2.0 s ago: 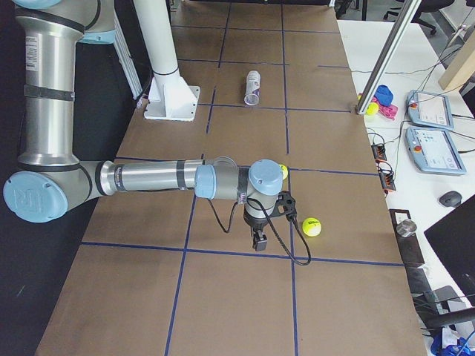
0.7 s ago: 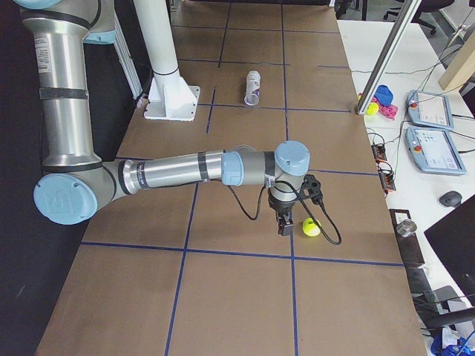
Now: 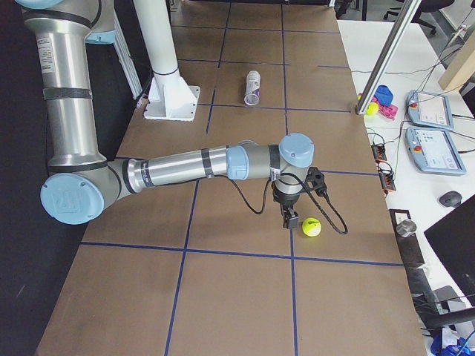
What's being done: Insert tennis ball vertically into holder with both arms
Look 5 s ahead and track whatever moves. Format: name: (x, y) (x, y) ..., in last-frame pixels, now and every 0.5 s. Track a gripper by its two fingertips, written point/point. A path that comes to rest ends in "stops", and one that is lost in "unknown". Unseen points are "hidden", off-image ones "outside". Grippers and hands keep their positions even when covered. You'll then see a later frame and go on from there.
robot's left gripper: (297, 8)/(288, 13) (296, 33)/(283, 37) (284, 56)/(269, 60) (272, 70)/(255, 73) (265, 79)/(248, 82) (259, 86)/(243, 87) (259, 91)/(243, 92) (258, 95)/(243, 96) (258, 96)/(243, 97) (257, 96)/(244, 98) (264, 89)/(252, 91)

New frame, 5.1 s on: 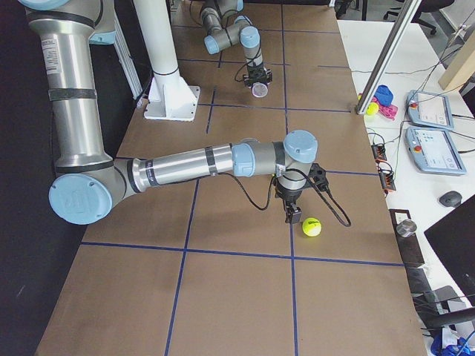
clear tennis ball can: (259, 83) (266, 75) (270, 72) (267, 80) (264, 87) stops
robot's left gripper: (266, 87)/(253, 89) (277, 71)/(263, 75) (277, 67)/(263, 70) (274, 67)/(259, 69) (270, 78)/(257, 80) stops
robot's right gripper: (278, 198)/(288, 220) (279, 197)/(288, 220) (279, 197)/(289, 219) (279, 196)/(289, 218) (280, 195)/(290, 217) (281, 193)/(291, 216) (284, 186)/(295, 208) (290, 167)/(301, 186) (291, 156)/(299, 173) (283, 158)/(291, 174) (278, 163)/(285, 178)

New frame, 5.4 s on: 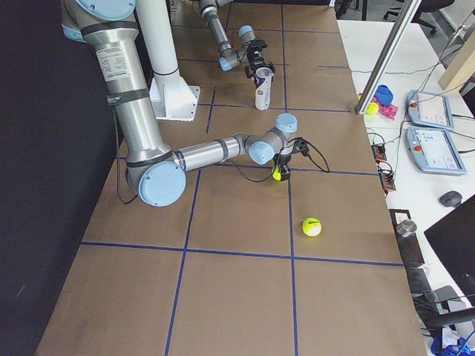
yellow tennis ball: (280, 172) (283, 159) (281, 120) (274, 86) (266, 63) (264, 69) (263, 79) (262, 101) hidden hidden hidden
robot's right gripper: (276, 166)/(282, 179) (281, 151)/(286, 162) (280, 111)/(284, 122) (271, 74)/(272, 84) (265, 61)/(264, 70) (264, 61)/(264, 69) (263, 60)/(262, 71) (263, 60)/(263, 71) (278, 75)/(282, 88) (301, 118)/(311, 131) (316, 171)/(330, 187)

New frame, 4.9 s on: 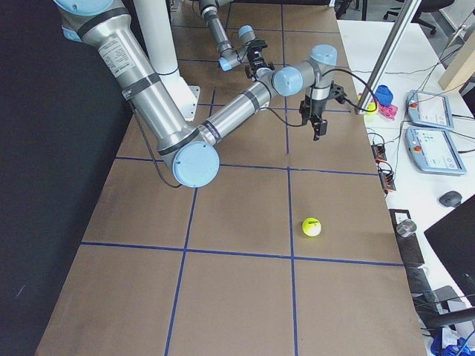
yellow tennis ball: (312, 227) (312, 227) (313, 225) (316, 220) (320, 214) (317, 196) (297, 144) (278, 93) (267, 67) (263, 65) (263, 78)
robot's right gripper: (314, 160)/(328, 176) (314, 199)/(329, 216) (307, 214)/(322, 231) (303, 221)/(317, 237) (306, 221)/(318, 234) (317, 191)/(327, 202) (302, 130)/(307, 141) (275, 79)/(276, 89) (263, 62)/(263, 71) (261, 60)/(261, 69) (261, 58)/(261, 70)

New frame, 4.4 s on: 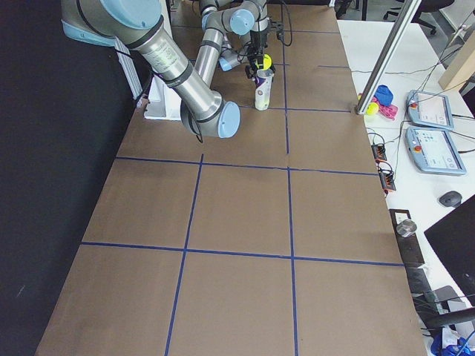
yellow tennis ball: (263, 62) (263, 75) (263, 88) (263, 93) hidden hidden (263, 93) stops
robot's left gripper: (271, 81)/(257, 84) (271, 81)/(257, 84) (271, 81)/(257, 84) (274, 77)/(259, 80) (277, 67)/(261, 69) (294, 56)/(279, 61) (316, 43)/(303, 50) (325, 26)/(315, 33) (320, 12)/(313, 21) outside/(299, 6) outside/(283, 1)
robot's right gripper: (261, 60)/(261, 69) (262, 59)/(261, 70) (261, 58)/(261, 70) (270, 69)/(272, 81) (284, 93)/(291, 105) (296, 126)/(306, 141) (299, 171)/(312, 190) (276, 211)/(288, 234) (265, 224)/(271, 250) stops

